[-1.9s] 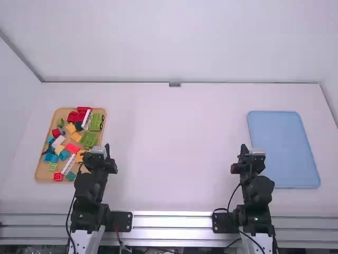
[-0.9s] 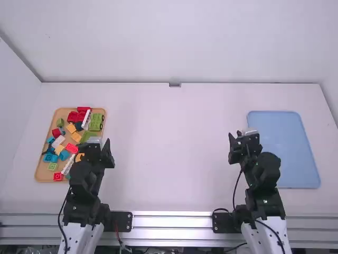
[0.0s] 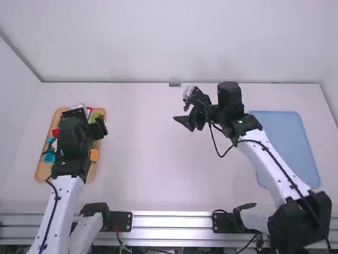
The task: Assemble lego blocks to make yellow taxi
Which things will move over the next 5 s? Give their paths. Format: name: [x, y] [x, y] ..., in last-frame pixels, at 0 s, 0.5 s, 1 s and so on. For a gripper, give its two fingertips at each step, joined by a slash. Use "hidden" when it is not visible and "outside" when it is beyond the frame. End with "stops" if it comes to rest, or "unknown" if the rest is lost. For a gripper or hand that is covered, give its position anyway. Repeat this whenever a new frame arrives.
robot's left gripper: [81, 122]/[101, 117] [52, 124]/[72, 111] [47, 130]/[67, 117] [61, 131]/[82, 121] [77, 154]/[85, 135] [82, 160]/[87, 144] [85, 161]/[90, 146] [79, 161]/[85, 148] [83, 164]/[88, 152] [89, 162]/[94, 151] [88, 165]/[96, 149]
robot's right gripper: [174, 118]/[183, 101] [154, 121]/[157, 99] [153, 120]/[156, 98] stops

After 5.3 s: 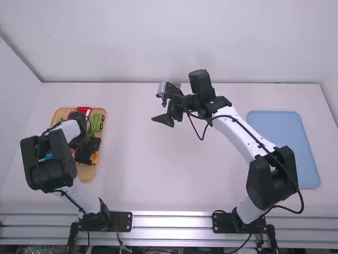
yellow lego car base: [88, 157] [88, 156] [87, 156] [88, 153] [90, 145] [114, 132] [154, 134] [176, 154] stops
robot's left gripper: [89, 165]/[97, 150] [92, 169]/[97, 150] [95, 161]/[97, 149] [93, 159]/[96, 148] [88, 152]/[95, 143] [115, 132]/[127, 130] [148, 141]/[157, 148] [166, 151]/[166, 162] [167, 144]/[164, 164] [154, 131]/[160, 151] [95, 118]/[117, 118]
robot's right gripper: [153, 118]/[157, 97] [153, 118]/[157, 96] [153, 119]/[157, 97] [153, 119]/[158, 98] [159, 115]/[164, 94] [174, 116]/[180, 96] [193, 131]/[193, 107] [196, 135]/[195, 110] [196, 135]/[195, 110] [187, 126]/[187, 101] [163, 123]/[164, 98]

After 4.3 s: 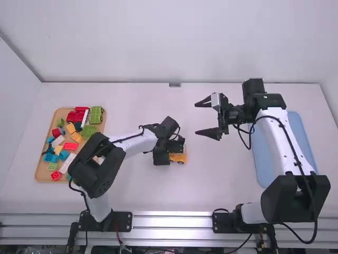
robot's left gripper: [163, 141]/[164, 161] [121, 118]/[139, 129] [73, 133]/[92, 121] [53, 151]/[67, 132] [35, 146]/[53, 128] [43, 142]/[57, 138] [53, 146]/[62, 146] [53, 144]/[63, 145] [54, 145]/[64, 145] [53, 148]/[62, 148] [54, 148]/[65, 148]
robot's right gripper: [195, 132]/[195, 106] [172, 124]/[172, 98] [150, 114]/[154, 90] [147, 113]/[152, 90] [149, 112]/[155, 90] [151, 110]/[157, 89] [152, 110]/[158, 88] [152, 110]/[158, 88] [154, 109]/[160, 88] stops

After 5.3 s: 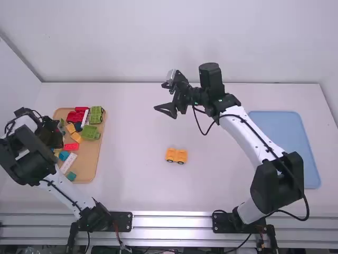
yellow lego brick: [57, 152] [55, 153] [55, 154] [55, 154] [55, 153] hidden hidden [151, 153] stops
robot's left gripper: [53, 146]/[63, 146] [50, 149]/[60, 150] [55, 150]/[65, 150] [53, 152]/[62, 152] [57, 153]/[62, 153] [58, 142]/[65, 141] [125, 123]/[128, 127] [150, 147]/[150, 152] [153, 142]/[152, 161] [151, 132]/[152, 151] [150, 138]/[152, 157]
robot's right gripper: [155, 107]/[162, 86] [155, 107]/[162, 87] [155, 107]/[162, 87] [155, 107]/[162, 87] [156, 107]/[163, 86] [165, 102]/[172, 83] [179, 99]/[187, 82] [197, 96]/[204, 80] [194, 97]/[201, 81] [197, 99]/[205, 83] [194, 116]/[198, 97]

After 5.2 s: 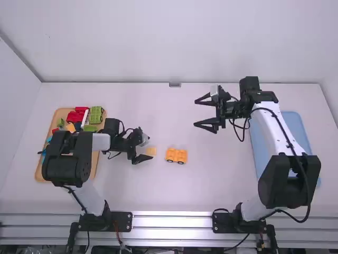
yellow lego brick: [151, 151] [151, 151] [151, 151] [151, 151] [151, 151] [157, 151] [163, 152] [169, 153] [170, 153] stops
robot's left gripper: [150, 139]/[152, 157] [149, 142]/[151, 160] [152, 145]/[152, 158] [153, 147]/[153, 156] [153, 149]/[153, 154] [154, 147]/[153, 153] [163, 149]/[162, 155] [170, 149]/[169, 155] [173, 151]/[171, 156] stops
robot's right gripper: [194, 124]/[195, 102] [199, 136]/[199, 112] [195, 135]/[200, 115] [192, 133]/[200, 116] [189, 135]/[195, 119] [187, 157]/[192, 138] [178, 166]/[181, 146] [175, 164]/[179, 146] [176, 160]/[178, 149] stops

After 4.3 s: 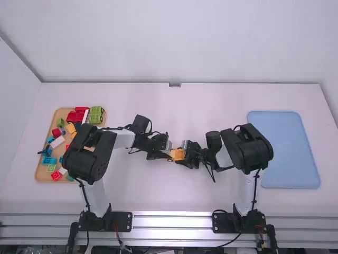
robot's left gripper: [172, 151]/[171, 157] [172, 149]/[172, 155] [173, 151]/[172, 157] [173, 151]/[172, 156] [172, 150]/[171, 156] [172, 150]/[171, 155] [173, 150]/[172, 156] [173, 148]/[172, 158] [174, 147]/[172, 158] [172, 148]/[172, 148] [174, 152]/[174, 152]

